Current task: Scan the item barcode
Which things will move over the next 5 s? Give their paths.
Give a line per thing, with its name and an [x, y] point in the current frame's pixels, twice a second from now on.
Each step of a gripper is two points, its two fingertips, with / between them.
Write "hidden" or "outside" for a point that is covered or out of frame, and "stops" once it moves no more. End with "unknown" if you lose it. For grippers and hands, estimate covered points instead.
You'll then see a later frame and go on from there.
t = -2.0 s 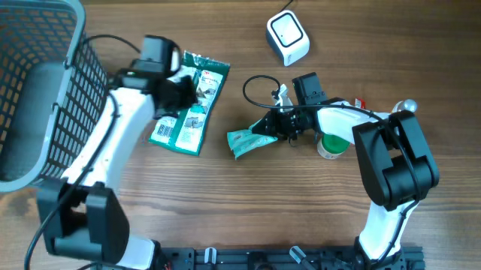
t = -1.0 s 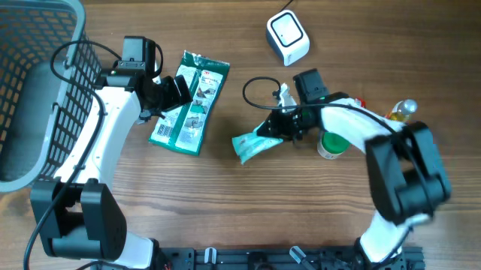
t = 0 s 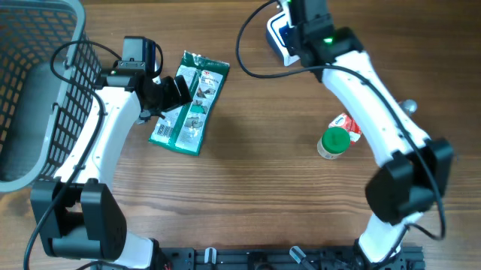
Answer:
light teal wipes packet: hidden hidden hidden hidden [293, 89] [289, 145] [281, 156] [293, 160] [305, 158] [309, 155] [313, 153]
small jar with green lid: [333, 143] [333, 143] [333, 143] [333, 143] [333, 143] [333, 143] [334, 143] [336, 142] [341, 142] [347, 143] [354, 143]
robot's left gripper: [155, 111]/[188, 97] [155, 111]/[188, 97] [155, 111]/[188, 97] [155, 111]/[188, 97] [155, 111]/[188, 97] [155, 111]/[188, 97] [155, 111]/[188, 97] [155, 111]/[188, 97] [155, 111]/[188, 97] [155, 111]/[188, 97] [157, 95]/[186, 82]
robot's right gripper: [300, 23]/[305, 20] [289, 19]/[294, 16] [276, 30]/[280, 26] [278, 29]/[282, 26] [285, 106]/[291, 103] [269, 120]/[296, 108] [236, 141]/[257, 138] [249, 160]/[256, 160] [275, 154]/[286, 157] [229, 154]/[253, 155] [235, 148]/[261, 149]

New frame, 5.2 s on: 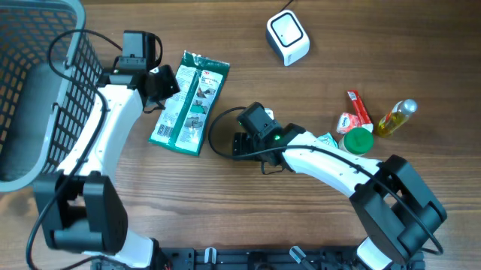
large green and white 3M pouch: [189, 103] [189, 102] [189, 100] [194, 104] [219, 129] [232, 143] [235, 146] stops
robot's left gripper: [166, 88]/[167, 88] [171, 105]/[172, 105] [171, 104]/[172, 103] [176, 111]/[176, 111] [216, 140]/[216, 140] [217, 146]/[217, 146] [222, 105]/[222, 105] [231, 130]/[231, 130] [231, 130]/[231, 130] [231, 130]/[231, 130] [189, 106]/[191, 106]
robot's right gripper: [235, 148]/[262, 149] [235, 147]/[262, 148] [234, 147]/[262, 148] [239, 142]/[265, 145] [241, 145]/[265, 150] [231, 128]/[255, 130] [251, 131]/[272, 140] [237, 160]/[252, 166] [234, 153]/[245, 158] [242, 155]/[243, 156] [242, 154]/[244, 154]

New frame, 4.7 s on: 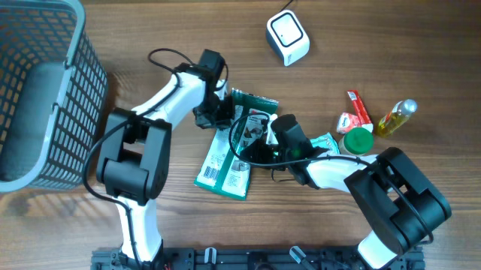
large green and white 3M pouch: [237, 144] [236, 143] [237, 143] [238, 144] [242, 92] [262, 35] [272, 18] [273, 19] [280, 21] [278, 61] [271, 127]
robot's left gripper: [228, 126]/[228, 126] [174, 106]/[183, 104] [161, 111]/[193, 101] stops
robot's right gripper: [242, 154]/[243, 155] [242, 153]/[244, 154] [242, 153]/[244, 153] [242, 153]/[244, 154] [244, 111]/[244, 111] [266, 30]/[266, 30] [271, 11]/[271, 11] [259, 27]/[260, 27] [256, 36]/[256, 35] [268, 48]/[270, 47] [258, 123]/[289, 118]

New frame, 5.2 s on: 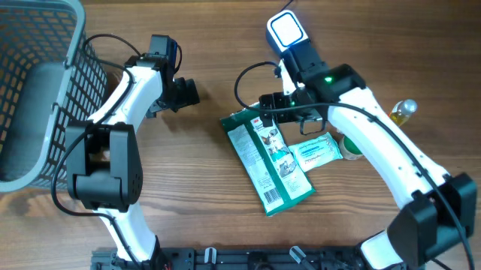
robot's left gripper: [160, 111]/[192, 101] [160, 111]/[192, 101] [160, 111]/[192, 101] [160, 111]/[192, 101] [160, 111]/[192, 101] [160, 111]/[192, 101] [160, 111]/[192, 101] [160, 111]/[192, 101] [160, 111]/[192, 101] [160, 74]/[206, 71] [80, 160]/[128, 158]
robot's right gripper: [262, 116]/[297, 111] [257, 102]/[292, 97] [258, 100]/[293, 95] [364, 97]/[418, 86] [403, 154]/[460, 147] [389, 144]/[444, 133] [343, 138]/[382, 135] [338, 142]/[378, 135] stops

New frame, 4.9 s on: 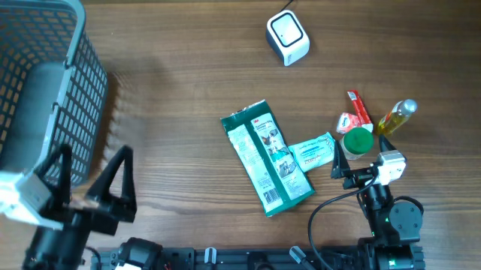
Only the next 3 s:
robot's left gripper: [78, 141]/[130, 143] [96, 164]/[138, 159] [109, 131]/[152, 143] [139, 141]/[177, 144] stops

